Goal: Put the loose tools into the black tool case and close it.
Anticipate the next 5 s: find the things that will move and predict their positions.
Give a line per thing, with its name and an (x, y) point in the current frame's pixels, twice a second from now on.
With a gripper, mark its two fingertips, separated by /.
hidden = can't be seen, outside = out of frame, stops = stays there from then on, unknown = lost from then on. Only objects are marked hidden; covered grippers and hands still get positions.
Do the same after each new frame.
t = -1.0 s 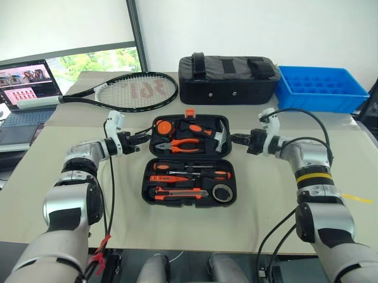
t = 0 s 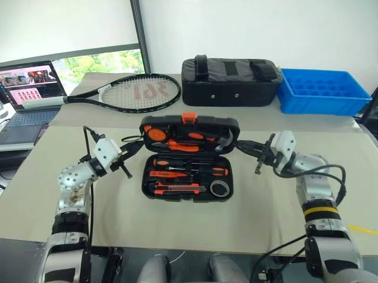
black tool case with orange latch: (189, 159) (189, 164) (189, 163) (190, 159) (191, 155) (193, 152) (192, 151) (191, 150) (187, 149) (186, 149) (182, 149)
left gripper: (144, 143)/(143, 141) (145, 138)/(139, 132) (145, 124)/(133, 114) (159, 129)/(147, 118) (177, 146)/(170, 132) (196, 163)/(193, 146) (195, 162)/(191, 145) (194, 161)/(190, 145) (192, 160)/(189, 143) (192, 160)/(188, 143) (167, 159)/(158, 145)
right gripper: (234, 145)/(236, 142) (225, 172)/(230, 161) (216, 191)/(221, 177) (214, 187)/(221, 173) (207, 181)/(218, 169) (201, 176)/(214, 166) (204, 172)/(211, 167) (202, 169)/(206, 166) (201, 165)/(204, 163) (198, 157)/(202, 155) (224, 161)/(234, 152)

